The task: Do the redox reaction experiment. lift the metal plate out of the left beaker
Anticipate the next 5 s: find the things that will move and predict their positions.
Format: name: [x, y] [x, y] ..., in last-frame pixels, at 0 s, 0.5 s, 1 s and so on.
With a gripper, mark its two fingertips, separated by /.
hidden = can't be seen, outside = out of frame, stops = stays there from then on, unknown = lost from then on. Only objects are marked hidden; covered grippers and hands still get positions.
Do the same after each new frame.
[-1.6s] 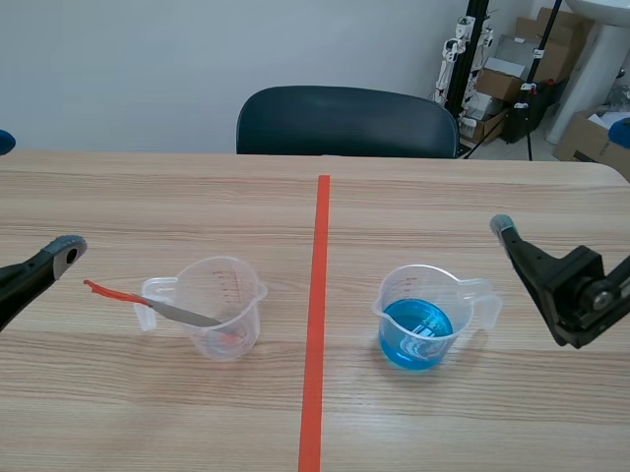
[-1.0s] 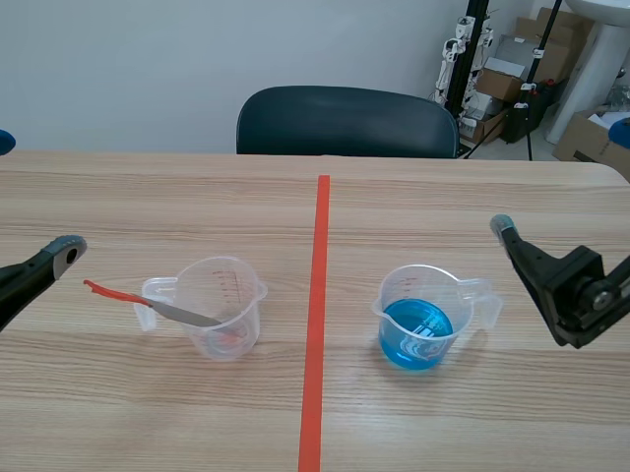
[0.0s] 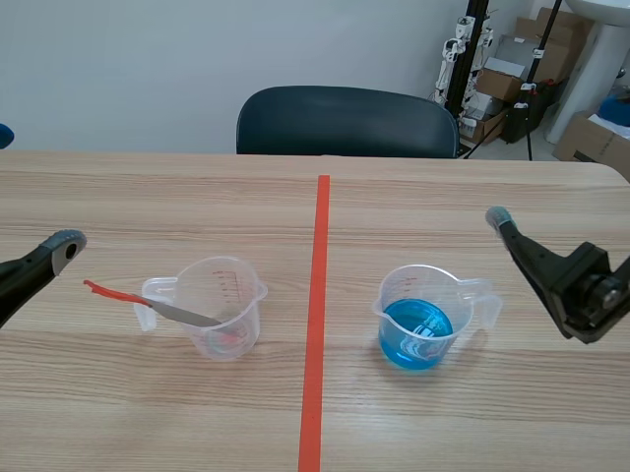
robot's left gripper: [2, 142]/[68, 229] [4, 146]/[69, 233] outside/[43, 295] outside outside outside outside outside outside outside outside
robot's right gripper: [508, 209]/[618, 109] [458, 268]/[529, 146] [415, 307]/[474, 184] [347, 336]/[392, 214] [269, 379]/[316, 254] [231, 360]/[272, 252] [181, 376]/[217, 267] [142, 358]/[183, 251] [133, 365]/[176, 261] [141, 340]/[165, 283] [132, 323]/[146, 292]

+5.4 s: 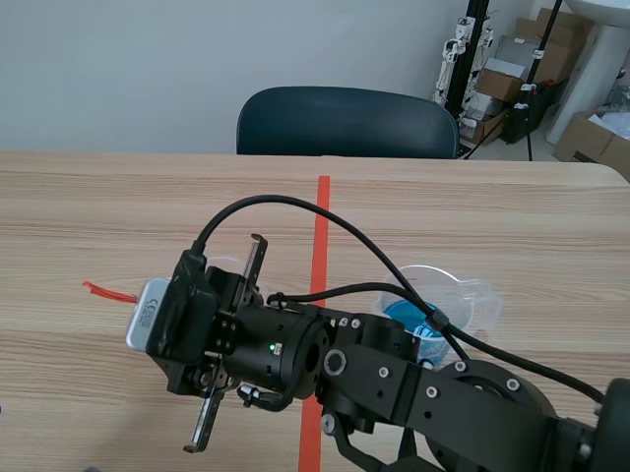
metal plate with red wire: [183, 315] [183, 315] [183, 315] [188, 303] [192, 291] [189, 279] [180, 253] [166, 204] [151, 154] [149, 137] [152, 140]
robot's right gripper: [152, 328]/[165, 297] [161, 330]/[174, 298] [154, 329]/[167, 297] [163, 308]/[163, 307] [186, 268]/[187, 267] [189, 266]/[189, 266] [184, 208]/[185, 207] [170, 119]/[171, 118] [145, 74]/[146, 74] [141, 58]/[142, 57] [143, 62]/[144, 61]

